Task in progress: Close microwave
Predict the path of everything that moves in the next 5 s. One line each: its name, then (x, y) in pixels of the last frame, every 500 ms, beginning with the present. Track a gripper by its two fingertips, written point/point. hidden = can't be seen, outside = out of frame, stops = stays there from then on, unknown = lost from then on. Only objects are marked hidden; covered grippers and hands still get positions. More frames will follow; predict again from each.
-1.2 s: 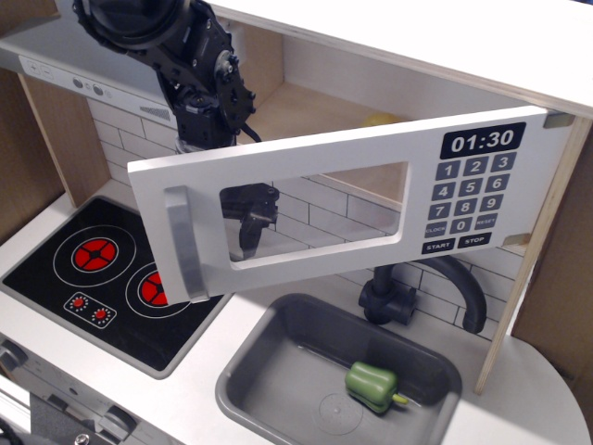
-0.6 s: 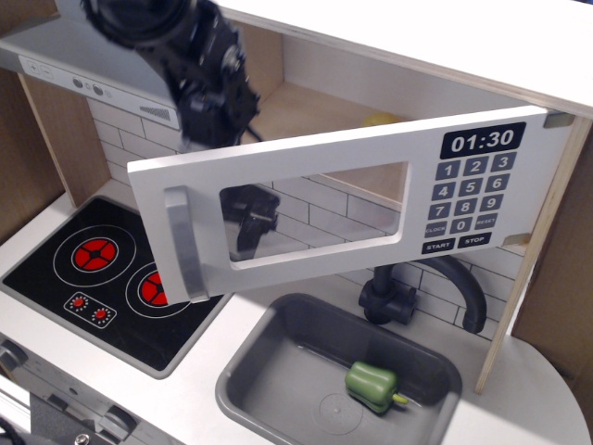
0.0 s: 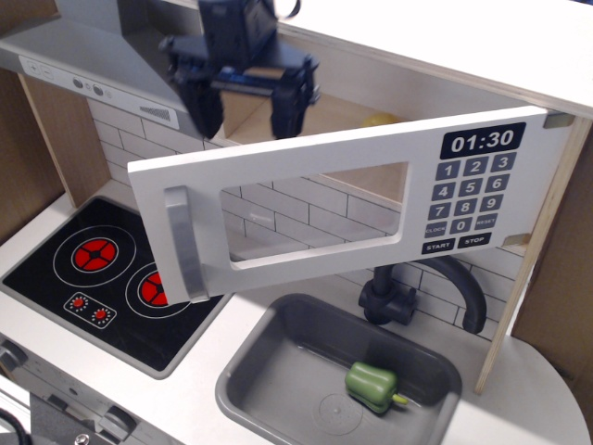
white microwave door: (347, 202) (347, 202) (347, 202) (346, 188) (346, 184) (346, 181) (349, 172) (353, 162) (360, 149) (371, 136) (379, 127)
black robot gripper: (209, 137)/(285, 141) (218, 109)/(289, 128) (204, 127)/(268, 146) (208, 134)/(275, 160) (217, 158)/(290, 189) (228, 186)/(307, 222) (235, 202)/(311, 231) (242, 216)/(312, 236) (252, 211)/(316, 226) (265, 187)/(324, 203) (273, 171)/(332, 184)

